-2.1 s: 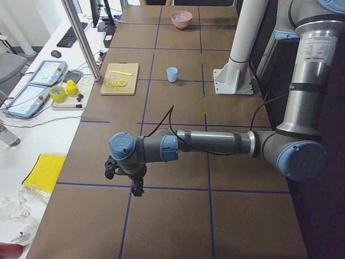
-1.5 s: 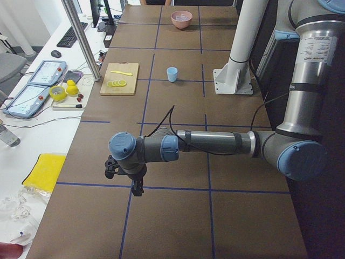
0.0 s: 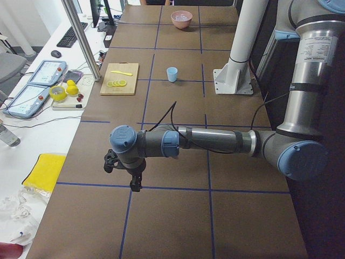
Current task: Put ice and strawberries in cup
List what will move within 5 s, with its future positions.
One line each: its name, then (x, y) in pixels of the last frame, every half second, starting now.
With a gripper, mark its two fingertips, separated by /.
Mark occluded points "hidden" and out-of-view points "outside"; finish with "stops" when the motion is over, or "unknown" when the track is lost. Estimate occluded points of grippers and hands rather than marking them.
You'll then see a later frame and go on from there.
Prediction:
robot's right gripper: (166, 1)/outside (172, 6)/(170, 2) (174, 12)/(173, 8) (175, 14)/(174, 10) (175, 15)/(173, 12) stops

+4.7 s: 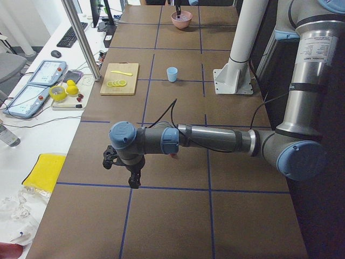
clear ice cube: (178, 18) (177, 14) (174, 12) (167, 13) (165, 22) (170, 42) (171, 53) (173, 64) (174, 67) hidden hidden
robot's right gripper: (175, 15)/(174, 14) (173, 12)/(172, 11) (170, 4)/(170, 3) (162, 4)/(161, 3) (161, 24)/(161, 23) (168, 40)/(168, 39) (172, 56)/(172, 55) (172, 64)/(172, 63) (172, 66)/(172, 64) (173, 68)/(173, 63) (173, 68)/(173, 60)

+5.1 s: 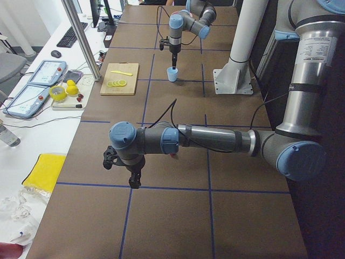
robot's left gripper: (139, 185)/(143, 165) (139, 184)/(143, 164) (137, 182)/(142, 162) (137, 181)/(142, 161) (137, 179)/(142, 159) (137, 177)/(142, 158) stops
robot's right gripper: (172, 66)/(172, 59) (166, 50)/(166, 43) (166, 29)/(164, 22) (167, 16)/(164, 9) (170, 5)/outside (174, 5)/outside (175, 7)/(170, 3) (175, 8)/(172, 4) (176, 9)/(173, 6) (177, 10)/(174, 7) (178, 11)/(175, 9)

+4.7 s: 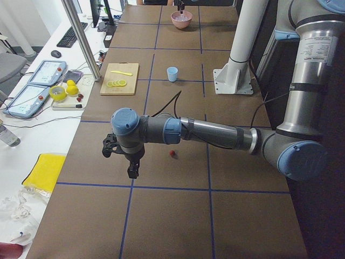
clear ice cube: (182, 17) (182, 17) (182, 17) (182, 17) (182, 17) (182, 17) (182, 17) (179, 13) (175, 8) (170, 9) (165, 21)
robot's right gripper: (177, 10)/(174, 8) (178, 12)/(175, 9) (178, 12)/(175, 10) (179, 13)/(176, 11) (179, 14)/(176, 11) (179, 14)/(176, 12) (178, 14)/(177, 12) (177, 11)/(176, 10) (176, 4)/(175, 3) (165, 3)/(164, 2) (161, 19)/(161, 18)

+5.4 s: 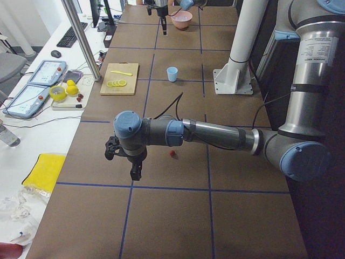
clear ice cube: (165, 35) (167, 48) (169, 62) (170, 69) hidden hidden hidden hidden hidden hidden hidden
robot's right gripper: (162, 36)/(162, 35) (163, 59)/(163, 57) (167, 66)/(167, 64) (169, 67)/(168, 65) (169, 68)/(168, 64) (168, 68)/(168, 62) (166, 55)/(165, 49) (165, 35)/(164, 28) (168, 22)/(165, 15) (170, 9)/(166, 4) (173, 4)/outside

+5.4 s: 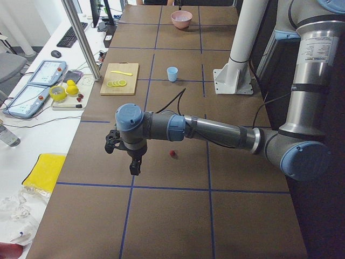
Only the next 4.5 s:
robot's right gripper: (175, 7)/(171, 2) (179, 8)/(174, 3) (179, 10)/(175, 6) (178, 14)/(174, 10) (178, 16)/(174, 12) (178, 16)/(175, 12) stops

